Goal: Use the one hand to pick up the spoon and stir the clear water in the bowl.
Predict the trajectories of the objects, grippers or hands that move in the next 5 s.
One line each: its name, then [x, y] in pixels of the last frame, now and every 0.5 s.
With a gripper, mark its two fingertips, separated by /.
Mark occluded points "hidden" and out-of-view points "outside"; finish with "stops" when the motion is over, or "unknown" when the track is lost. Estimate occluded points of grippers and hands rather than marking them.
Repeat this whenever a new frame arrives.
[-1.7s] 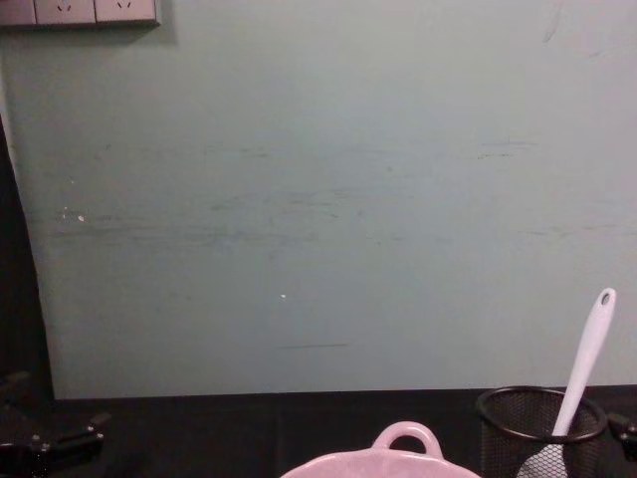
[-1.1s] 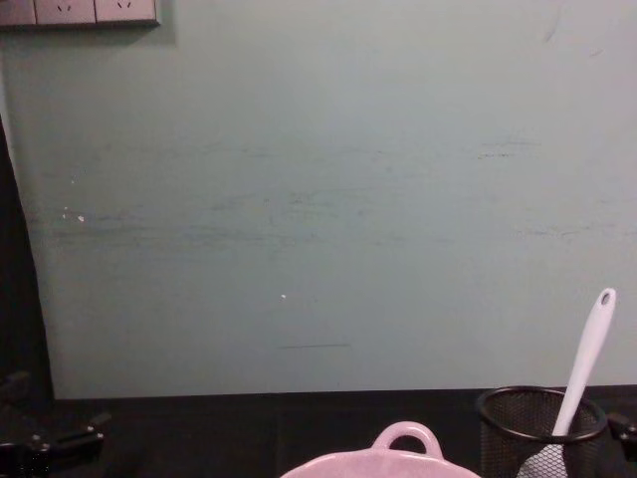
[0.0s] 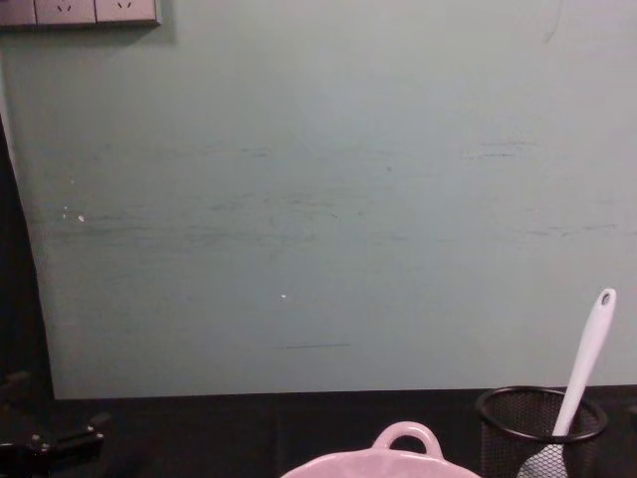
white silicone spatula: [570, 402] [570, 402] [570, 402] [570, 402] [570, 402] [570, 402] [570, 402] [570, 402] [572, 393] [549, 312] [535, 259]
robot's right gripper: outside outside outside outside [597, 331]/outside [569, 314]/[617, 348] [562, 300]/[604, 338] [564, 311]/[588, 333] [581, 313]/[588, 317] [549, 228]/[557, 228] [520, 158]/[528, 156]

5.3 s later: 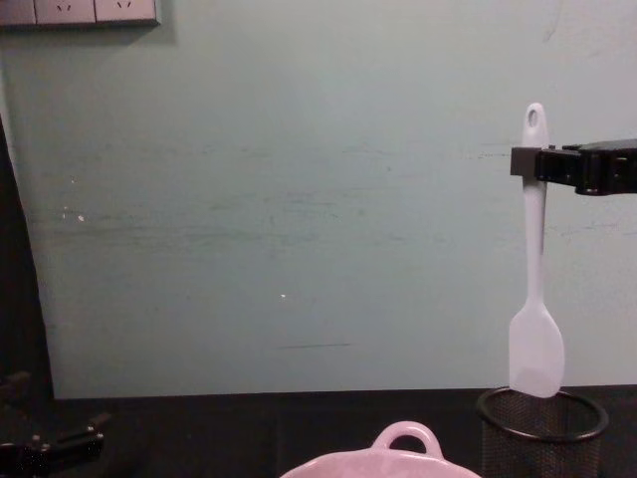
white silicone spatula: [535, 253] [535, 254] [444, 281] [372, 370] [352, 414] [393, 394] [391, 405] [373, 416] [375, 398] [417, 378] [405, 402]
robot's right gripper: [521, 160]/[529, 158] [521, 161]/[530, 159] [420, 175]/[429, 172] [356, 290]/[365, 286] [320, 319]/[329, 315] [369, 302]/[377, 299] [397, 314]/[406, 309] [320, 323]/[329, 318] [326, 311]/[335, 307] [400, 290]/[409, 286] [387, 308]/[396, 302]

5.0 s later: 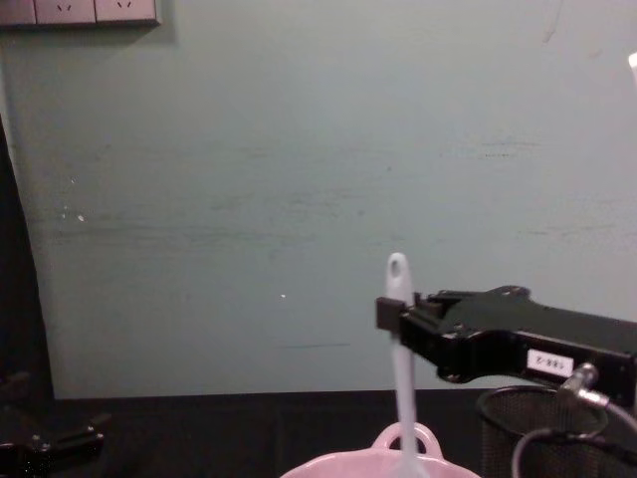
white silicone spatula: [405, 402] [324, 415] [378, 386] [416, 387] [412, 383] [408, 380] [409, 378] [410, 392] [342, 411] [367, 395] [425, 387]
robot's right gripper: [387, 308]/[396, 302] [307, 321]/[317, 316] [365, 298]/[375, 295] [401, 301]/[410, 298] [333, 324]/[343, 319] [315, 312]/[326, 308] [410, 291]/[420, 289] [398, 312]/[408, 309] [318, 317]/[328, 313] [358, 302]/[368, 299] [428, 299]/[438, 296]

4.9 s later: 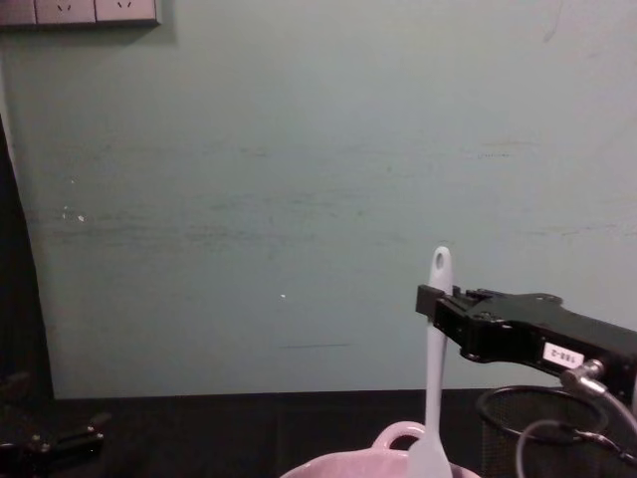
white silicone spatula: [434, 382] [388, 405] [331, 405] [397, 388] [425, 398] [362, 418] [333, 402] [410, 382] [414, 395] [345, 394] [363, 300]
robot's right gripper: [424, 296]/[433, 293] [378, 312]/[388, 309] [322, 314]/[332, 311] [377, 304]/[387, 302] [424, 304]/[434, 301] [342, 328]/[353, 324] [309, 313]/[320, 310] [405, 294]/[414, 292] [413, 296]/[422, 293] [313, 308]/[324, 305] [344, 205]/[355, 203]

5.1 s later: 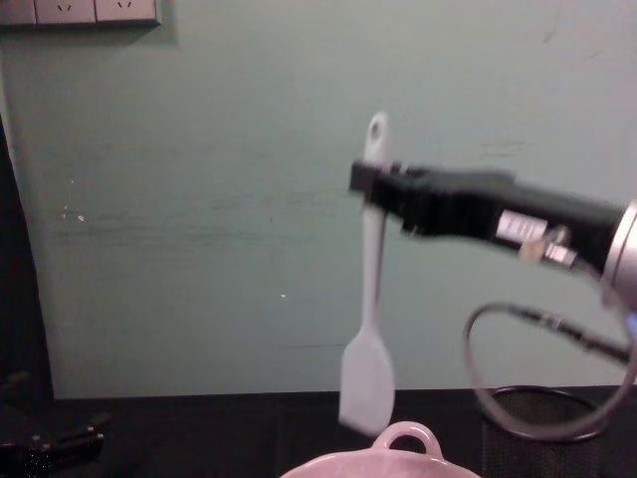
white silicone spatula: [371, 277] [479, 140] [543, 213] [543, 267] [543, 322] [535, 356] [539, 370] [553, 386] [566, 401] stops
robot's right gripper: [361, 171]/[372, 169] [477, 38]/[488, 37] [533, 116]/[543, 115] [544, 178]/[554, 177] [531, 226]/[540, 225] [524, 265]/[532, 265] [538, 283]/[545, 285] [551, 306]/[561, 310] [573, 326]/[603, 344] [602, 338]/outside outside

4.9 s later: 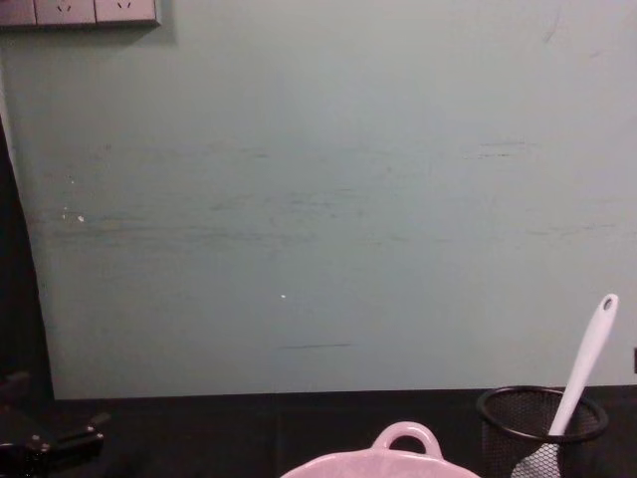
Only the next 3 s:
robot's right gripper: outside [627, 358]/outside [614, 401]/outside [624, 415]/outside stops

